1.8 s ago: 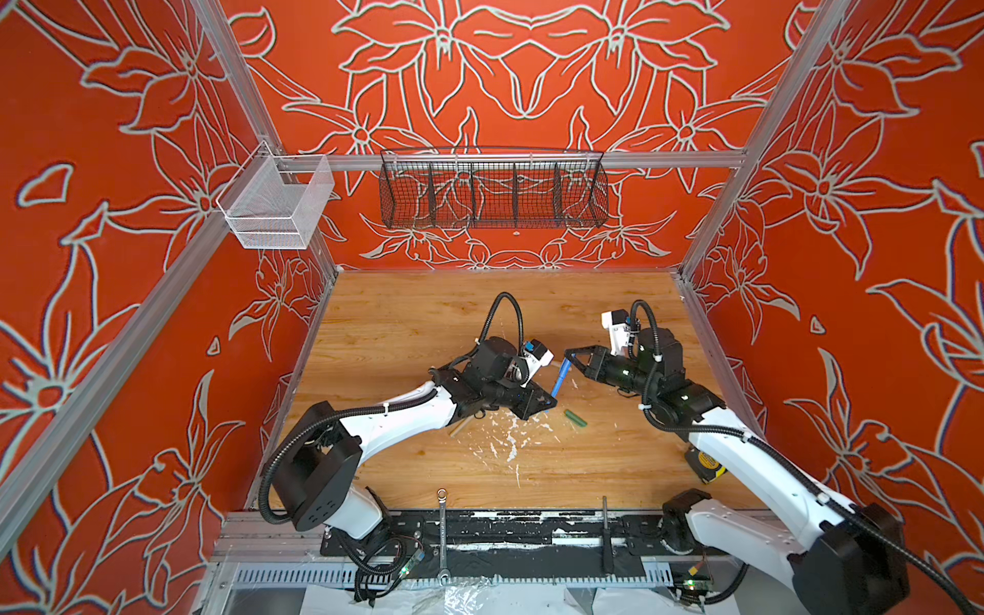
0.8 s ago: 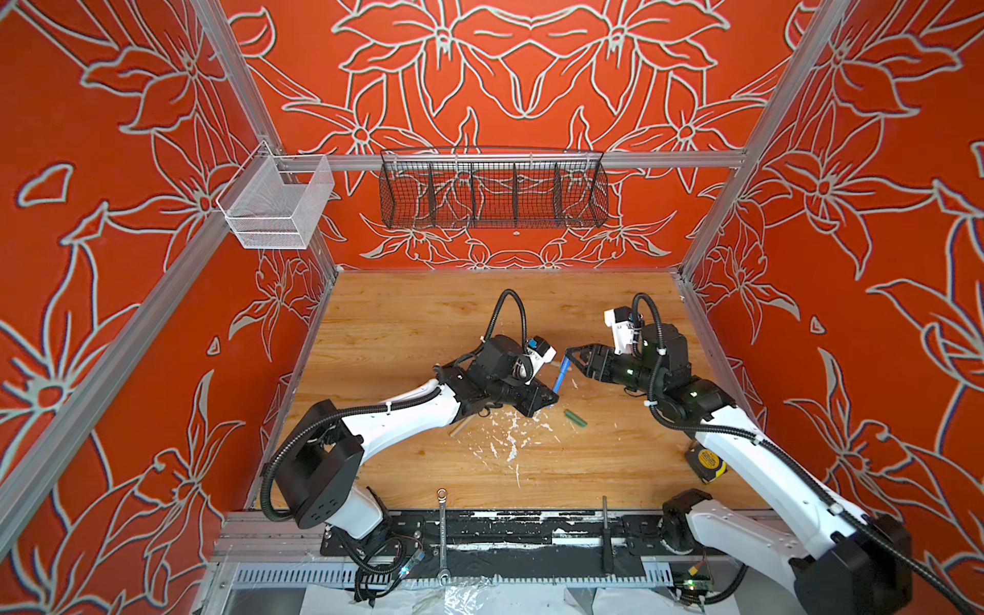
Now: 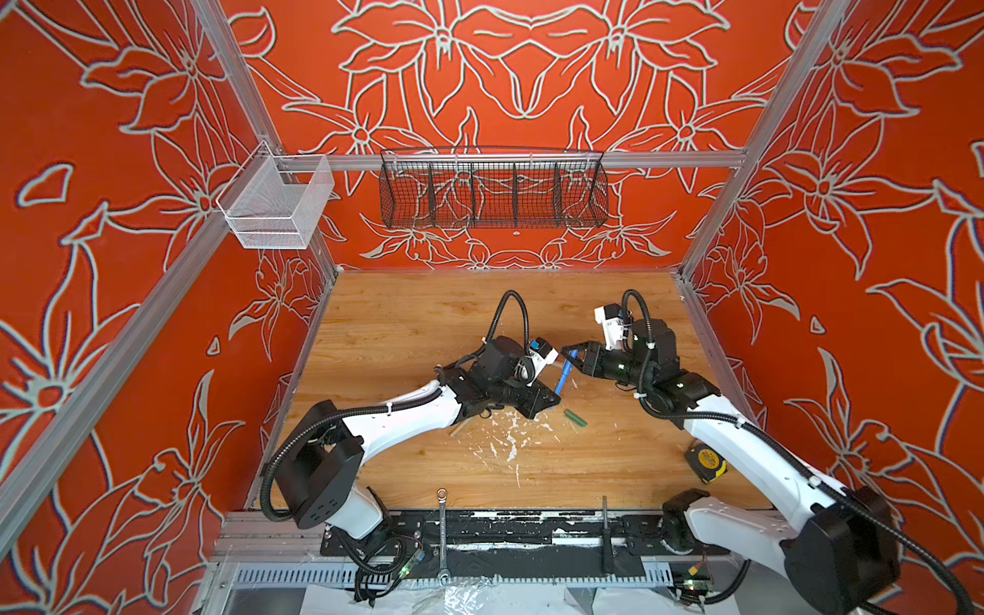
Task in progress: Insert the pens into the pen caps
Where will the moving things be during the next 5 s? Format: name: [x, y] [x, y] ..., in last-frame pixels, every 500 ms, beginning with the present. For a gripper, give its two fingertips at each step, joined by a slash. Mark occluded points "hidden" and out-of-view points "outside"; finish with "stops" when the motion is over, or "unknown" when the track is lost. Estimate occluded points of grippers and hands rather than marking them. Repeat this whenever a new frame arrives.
blue capped pen: [564, 375] [568, 366] [566, 364] [562, 364] [557, 362] [552, 364] [548, 379] [549, 382] [553, 379] [556, 378] [553, 393]
robot's left gripper: [557, 400]/[558, 401] [560, 388]/[562, 388] [562, 380]/[563, 380] [558, 378]/[560, 378] [552, 373]/[553, 374] [547, 376]/[549, 377] [537, 354]/[548, 359] [531, 384]/[547, 392] [538, 402]/[546, 407] [547, 405]/[549, 406] [551, 392]/[552, 393]
robot's right gripper: [562, 350]/[568, 351] [564, 342]/[567, 343] [566, 336]/[569, 337] [562, 336]/[564, 337] [558, 335]/[560, 336] [549, 339]/[552, 339] [546, 350]/[549, 351] [553, 354]/[556, 355] [554, 353]/[557, 354] [555, 352]/[557, 353] [561, 345]/[564, 346]

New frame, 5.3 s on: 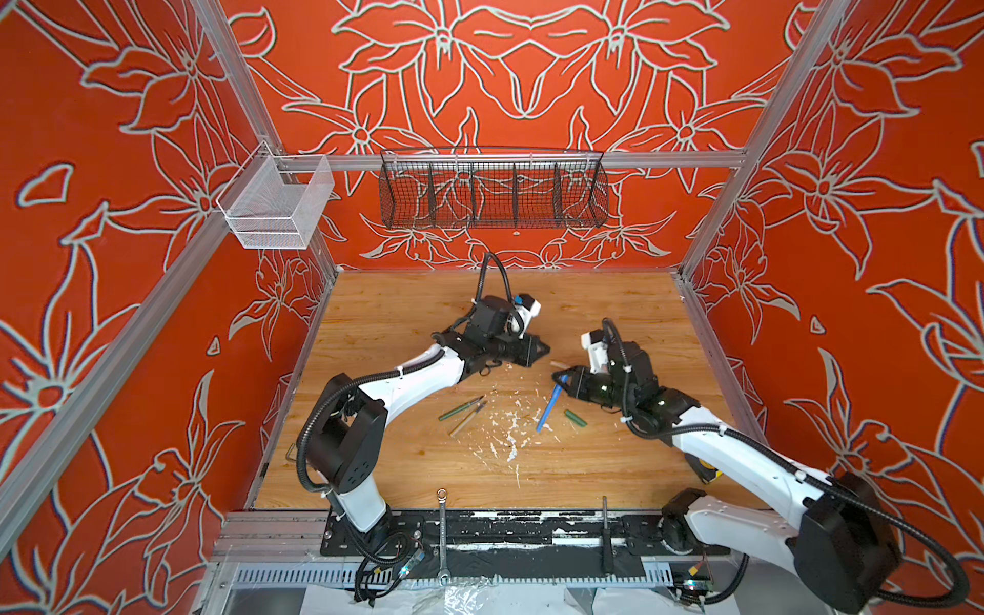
blue capped pen: [549, 407] [564, 403] [591, 375] [608, 373] [608, 368] [612, 364] [614, 365] [610, 368] [605, 369] stops
robot's left gripper: [549, 352]/[549, 352] [519, 340]/[533, 343] [452, 376]/[486, 383] [431, 384]/[469, 389] [426, 390]/[464, 393] [429, 391]/[467, 396] [435, 395]/[470, 403] [498, 393]/[530, 407] [566, 372]/[595, 386] [579, 375]/[604, 386] [590, 371]/[607, 378]
robot's right gripper: [554, 375]/[557, 376] [571, 360]/[574, 361] [587, 344]/[591, 344] [604, 348]/[608, 348] [600, 347]/[603, 347] [595, 345]/[609, 345] [592, 345]/[611, 346] [592, 332]/[610, 337] [587, 338]/[602, 345] stops

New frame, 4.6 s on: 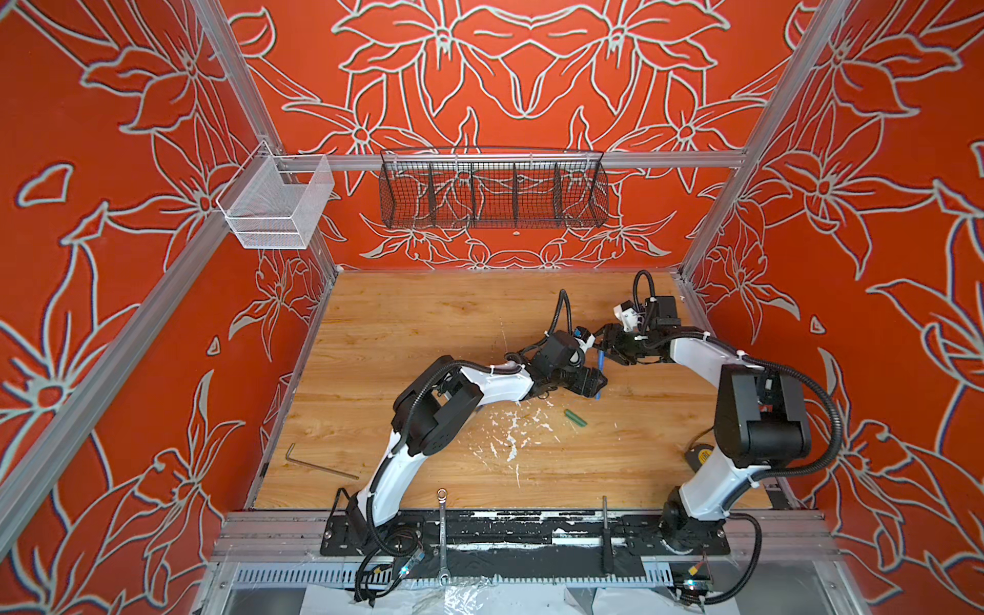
robot's left gripper: [583, 372]/[606, 382] [593, 370]/[609, 377] [601, 369]/[609, 372] [607, 371]/[608, 371] [624, 360]/[628, 361] [607, 365]/[622, 366] [587, 360]/[619, 363] [528, 328]/[566, 334] [438, 394]/[477, 395] stops
robot's right gripper: [586, 341]/[598, 350] [590, 336]/[600, 346] [590, 337]/[601, 348] [600, 333]/[614, 344] [629, 328]/[646, 339] [636, 344]/[654, 355] [638, 350]/[658, 360] [602, 365]/[621, 368] [565, 383]/[585, 382] [541, 353]/[561, 352] [536, 359]/[554, 358]

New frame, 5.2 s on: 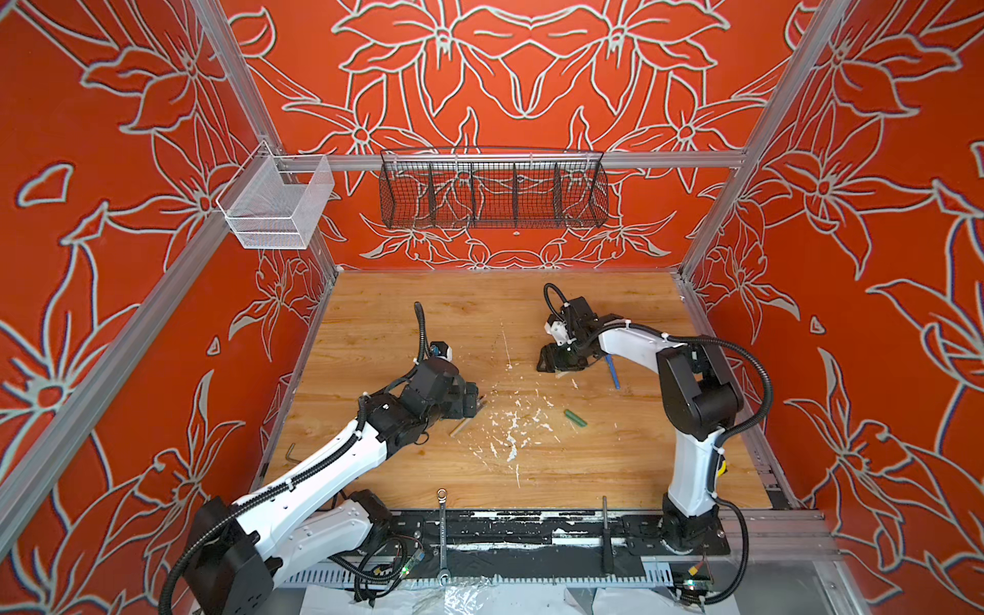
robot's left gripper: [436, 388]/[475, 390] [437, 389]/[476, 391] [438, 388]/[476, 391] [438, 389]/[476, 391] [437, 388]/[475, 391] [440, 391]/[478, 394] [443, 418]/[479, 421] [448, 422]/[484, 426] [456, 424]/[488, 430] [465, 439]/[484, 443] [469, 438]/[484, 442]
robot's right gripper: [538, 369]/[556, 367] [552, 370]/[570, 369] [561, 367]/[575, 370] [563, 369]/[573, 371] stops

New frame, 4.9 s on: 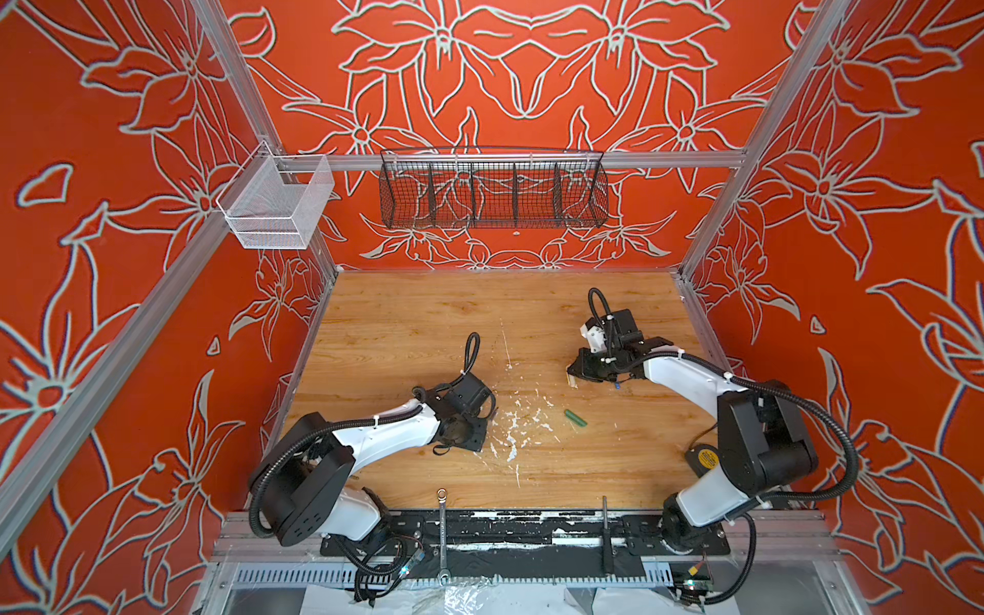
beige pen cap: [572, 378] [572, 378] [571, 379] [572, 368] [578, 351] [591, 337] [594, 331] [581, 331] [567, 332] [567, 329] [565, 323]
beige pen: hidden hidden hidden [534, 389] [544, 385] [562, 376] [565, 374] [555, 375] stops
robot's left gripper: [466, 436]/[482, 440] [473, 439]/[481, 441] [478, 439]/[479, 440] [509, 414]/[510, 415] [535, 403]/[537, 404] [559, 387]/[560, 388] [563, 388]/[564, 389] [557, 382]/[558, 383] [541, 386]/[543, 387] [546, 389]/[548, 390] [549, 387]/[551, 388]
robot's right gripper: [569, 371]/[572, 372] [569, 372]/[572, 373] [569, 372]/[572, 373] [569, 362]/[572, 363] [575, 346]/[577, 346] [593, 331]/[595, 330] [597, 324]/[600, 323] [581, 324]/[583, 323] [566, 328]/[569, 326] [567, 325]/[569, 323] [566, 319]/[569, 317]

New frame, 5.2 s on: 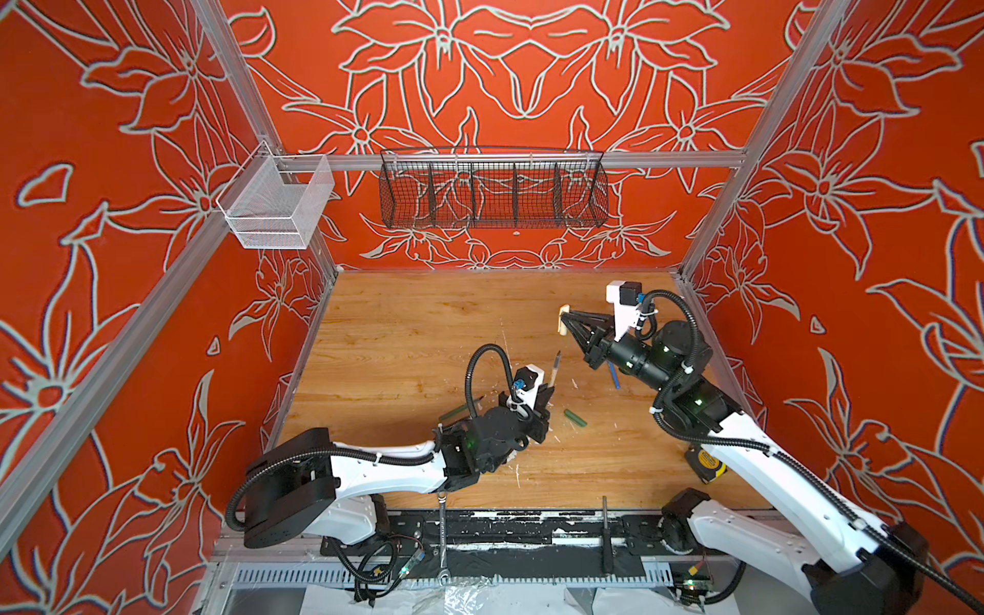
beige pen cap: [563, 320] [561, 326] [562, 331] [562, 332] [563, 333] [564, 333] [563, 339] [562, 342] stops
robot's right gripper: [563, 316]/[565, 314] [561, 322]/[564, 320] [562, 325]/[565, 324] [561, 329]/[564, 327] [563, 330]/[566, 328] [565, 327]/[567, 325] [561, 335]/[564, 334] [563, 337]/[565, 335] [560, 337]/[563, 336] [562, 340]/[565, 339] [565, 353]/[572, 347]

